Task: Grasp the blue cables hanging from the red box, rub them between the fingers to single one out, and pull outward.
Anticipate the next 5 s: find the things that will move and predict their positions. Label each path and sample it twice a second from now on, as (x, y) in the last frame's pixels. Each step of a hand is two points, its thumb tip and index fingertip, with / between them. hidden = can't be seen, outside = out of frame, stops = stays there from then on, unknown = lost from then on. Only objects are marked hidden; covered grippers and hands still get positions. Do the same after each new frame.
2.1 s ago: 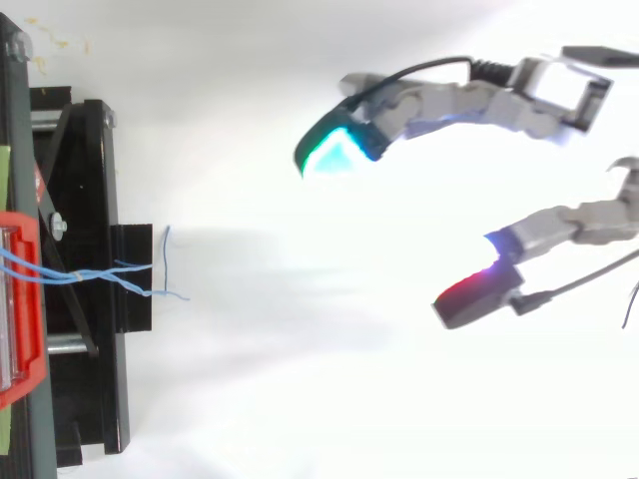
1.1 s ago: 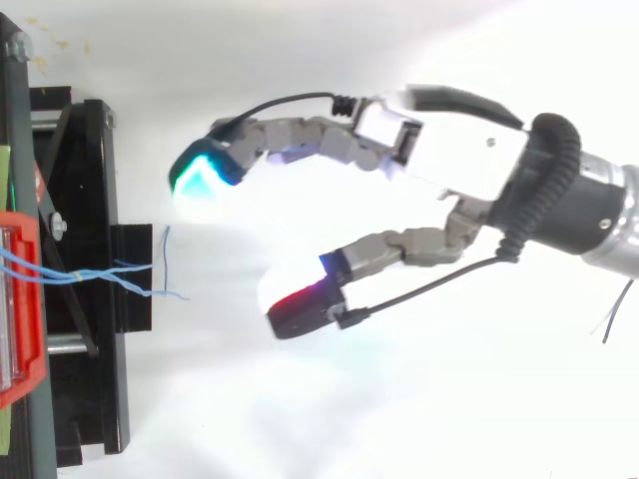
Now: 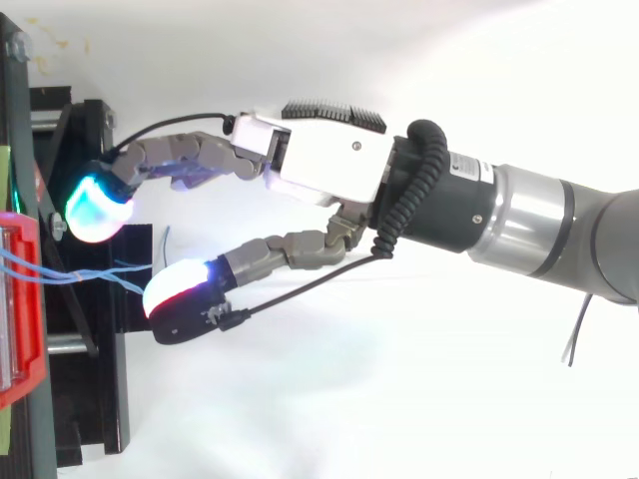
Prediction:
blue cables: (92, 274) (93, 288) (96, 311) (105, 309) (129, 295) (145, 292) (149, 306) (150, 327) (152, 349) (148, 340) (148, 304)
robot hand with glowing fingertips: (148, 314)/(87, 237) (132, 352)/(83, 287) (126, 386)/(85, 328) (136, 379)/(109, 332) (165, 345)/(151, 314) (193, 327)/(182, 305) (206, 333)/(192, 314) (211, 346)/(196, 333) (216, 360)/(200, 351) (212, 359)/(198, 349) (199, 346)/(201, 346)

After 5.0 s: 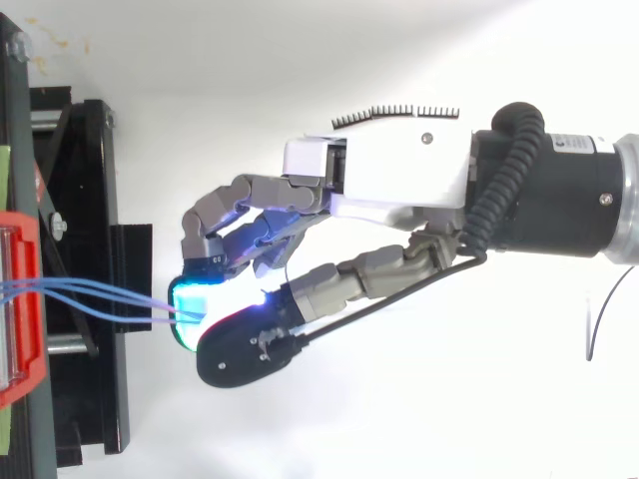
blue cables: (148, 304) (155, 324) (158, 336) (158, 355) (155, 362) (152, 368) (153, 372) (154, 366) (159, 367) (160, 352) (156, 322)
robot hand with glowing fingertips: (199, 346)/(201, 346) (206, 355)/(208, 353) (213, 361)/(214, 357) (223, 372)/(217, 358) (226, 378)/(216, 359) (234, 380)/(216, 361) (230, 384)/(214, 361) (223, 380)/(216, 360) (227, 383)/(221, 362) (222, 377)/(222, 362) (211, 361)/(222, 361)

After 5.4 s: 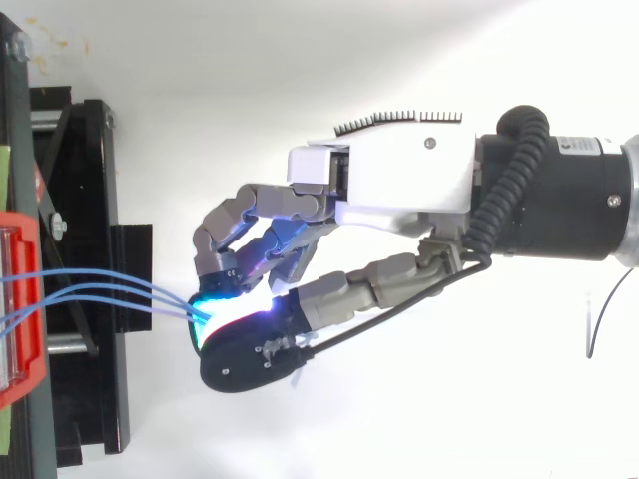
blue cables: (154, 298) (158, 325) (162, 352) (165, 368) (164, 368) (164, 369) (164, 370) stops
robot hand with glowing fingertips: (203, 348)/(222, 360) (214, 364)/(222, 360) (226, 380)/(222, 359) (231, 387)/(222, 359) (226, 382)/(222, 360) (224, 379)/(223, 360) (231, 384)/(225, 361) (229, 380)/(224, 361) (234, 385)/(224, 362) stops

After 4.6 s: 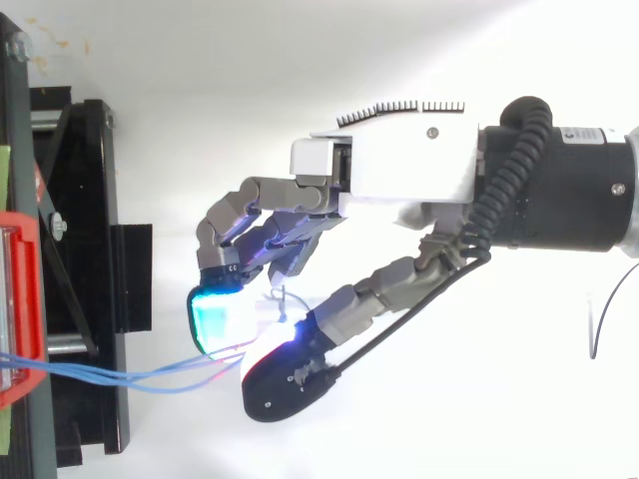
blue cables: (163, 374) (163, 375) (164, 374) (163, 371) (163, 368) (160, 312) (157, 310) (162, 365) (175, 429) (177, 401) (165, 370)
robot hand with glowing fingertips: (242, 382)/(222, 359) (237, 388)/(224, 362) (236, 390)/(230, 364) (234, 379)/(232, 363) (232, 368)/(235, 362) (266, 305)/(269, 297) (253, 301)/(254, 292) (256, 380)/(258, 364) (316, 477)/(315, 477) (300, 475)/(293, 471) (280, 436)/(276, 428)

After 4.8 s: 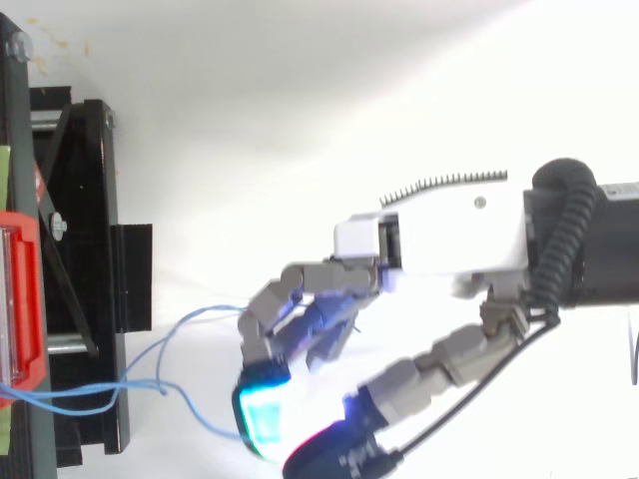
blue cables: (170, 379) (158, 357) (152, 343) stops
robot hand with glowing fingertips: (284, 469)/(280, 459) (274, 386)/(270, 381) (269, 337)/(264, 335) stops

